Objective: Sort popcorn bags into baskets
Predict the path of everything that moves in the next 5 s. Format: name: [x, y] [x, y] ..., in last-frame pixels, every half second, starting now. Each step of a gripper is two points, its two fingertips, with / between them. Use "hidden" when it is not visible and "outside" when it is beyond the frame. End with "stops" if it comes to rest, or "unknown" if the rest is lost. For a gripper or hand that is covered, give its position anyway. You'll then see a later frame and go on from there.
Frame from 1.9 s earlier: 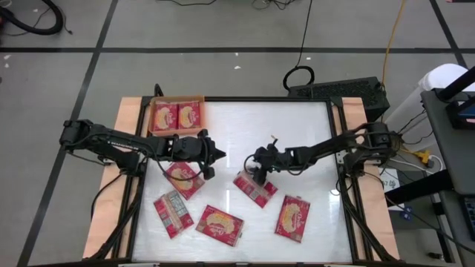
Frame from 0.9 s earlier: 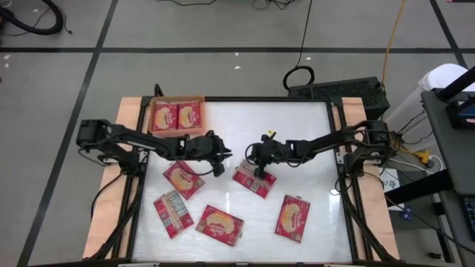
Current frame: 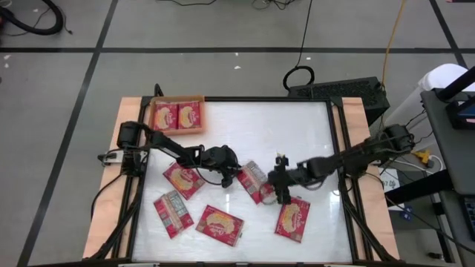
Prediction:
red popcorn bag: [255, 182] [253, 179] [252, 176] [250, 160] [246, 137] [242, 120] [242, 116] [240, 114] [233, 119] [235, 120] [237, 132]
robot's left gripper: [239, 168]/[240, 172] [239, 168]/[240, 171] [239, 164]/[239, 167] [232, 150]/[232, 154] [233, 142]/[236, 156] [236, 134]/[240, 144] [238, 117]/[240, 131] [235, 117]/[233, 130] [229, 120]/[229, 123] [228, 121]/[228, 122] [228, 131]/[228, 132]
robot's right gripper: [269, 188]/[269, 178] [267, 197]/[265, 184] [261, 188]/[261, 187] [258, 160]/[258, 160] [260, 144]/[260, 144] [263, 115]/[263, 115] [277, 118]/[277, 118] [266, 120]/[266, 120] [260, 119]/[260, 119] [259, 123]/[262, 117] [252, 133]/[257, 123]

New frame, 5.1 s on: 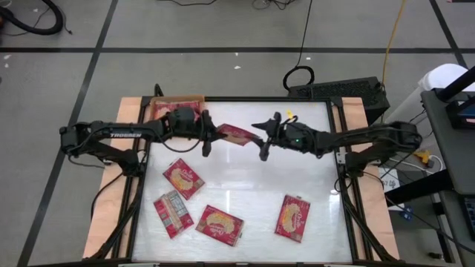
red popcorn bag: [237, 135] [235, 136] [240, 126] [237, 121] [230, 121] [222, 112] [202, 97] [195, 106] [190, 112] stops
robot's left gripper: [227, 134]/[227, 135] [228, 137]/[228, 139] [225, 124]/[229, 136] [226, 123]/[227, 133] [225, 124]/[225, 129] [219, 115]/[219, 116] [198, 99]/[199, 100] [187, 107]/[188, 108] [185, 112]/[185, 113] [177, 108]/[183, 110] [185, 110]/[191, 114]
robot's right gripper: [247, 135]/[252, 125] [244, 136]/[244, 135] [251, 126]/[252, 126] [248, 127]/[249, 127] [240, 126]/[240, 125] [240, 122]/[241, 120] [247, 128]/[250, 122] [253, 143]/[254, 137] stops

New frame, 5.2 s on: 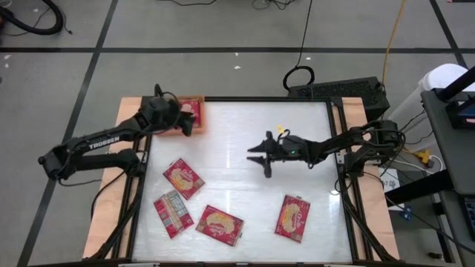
red popcorn bag: [292, 218] [292, 218] [292, 218] [292, 217] [286, 199] [278, 176] [278, 176] [278, 176] [273, 171] [267, 159] [264, 155]
robot's left gripper: [193, 114]/[197, 118] [205, 132]/[207, 137] [209, 137]/[211, 142] [209, 137]/[211, 142] [210, 132]/[211, 137] [218, 133]/[220, 138] [229, 136]/[231, 141] [228, 131]/[230, 136] [235, 136]/[238, 143] [249, 142]/[254, 150] [259, 146]/[260, 148]
robot's right gripper: [247, 156]/[247, 150] [262, 191]/[262, 185] [286, 200]/[287, 194] [287, 198]/[287, 189] [279, 180]/[279, 180] [270, 156]/[270, 156] [284, 165]/[287, 159] [283, 162]/[284, 161] [273, 153]/[273, 153] [271, 142]/[271, 142] [269, 138]/[269, 138]

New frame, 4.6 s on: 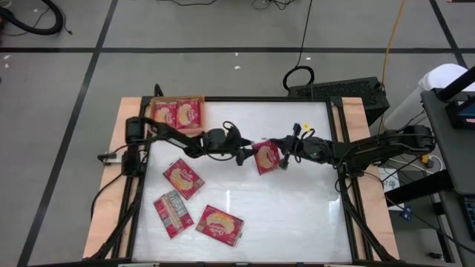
red popcorn bag: [266, 156] [263, 154] [251, 151] [245, 147] [242, 146] [240, 140] [236, 138] [214, 128] [182, 115] [168, 111] [166, 112]
robot's left gripper: [254, 143]/[257, 151] [259, 147]/[260, 148] [248, 144]/[248, 145] [243, 142]/[243, 143] [242, 143]/[241, 146] [228, 136]/[229, 144] [228, 139]/[229, 140] [213, 134]/[213, 135] [176, 119]/[176, 119] [164, 116]/[165, 116] [161, 123]/[162, 123]
robot's right gripper: [270, 140]/[270, 140] [269, 138]/[269, 138] [269, 147]/[271, 141] [257, 151]/[259, 143] [244, 148]/[244, 147] [243, 139]/[243, 139] [239, 137]/[239, 136] [239, 140]/[239, 135] [239, 143]/[240, 136] [240, 145]/[241, 139] [240, 151]/[240, 144]

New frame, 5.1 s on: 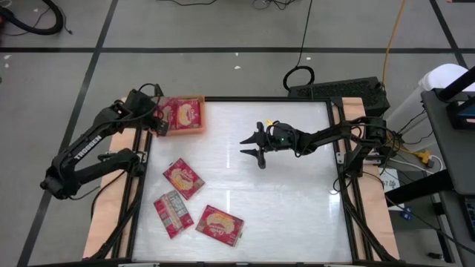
robot's left gripper: [161, 123]/[162, 123] [159, 122]/[161, 123] [155, 121]/[159, 123] [151, 120]/[159, 122] [161, 116]/[165, 117] [164, 118]/[168, 121] [169, 117]/[173, 119] [180, 115]/[184, 117] [176, 118]/[180, 120] [183, 123]/[186, 125] [179, 158]/[182, 161]

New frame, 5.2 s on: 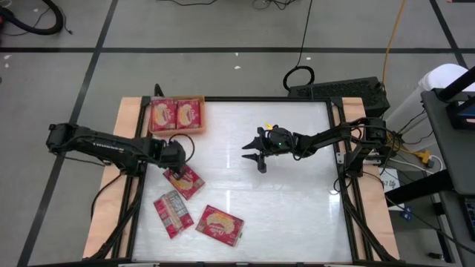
red popcorn bag: [183, 179] [186, 180] [204, 172] [214, 158] [217, 150] [220, 139] [221, 131] [219, 127] [208, 115] [194, 100] [189, 108]
robot's left gripper: [175, 161]/[180, 166] [178, 165]/[182, 170] [205, 154]/[205, 154] [211, 140]/[211, 140] [211, 139]/[211, 139] [205, 122]/[209, 129] [207, 122]/[210, 130] [209, 121]/[210, 127] [208, 121]/[208, 121] [187, 102]/[187, 102] [182, 106]/[183, 107]
robot's right gripper: [241, 155]/[241, 149] [241, 155]/[241, 148] [238, 157]/[239, 151] [230, 158]/[233, 149] [221, 156]/[223, 150] [228, 143]/[228, 143] [227, 131]/[227, 131] [225, 129]/[225, 129] [225, 130]/[226, 127] [228, 140]/[229, 135] [230, 149]/[230, 144]

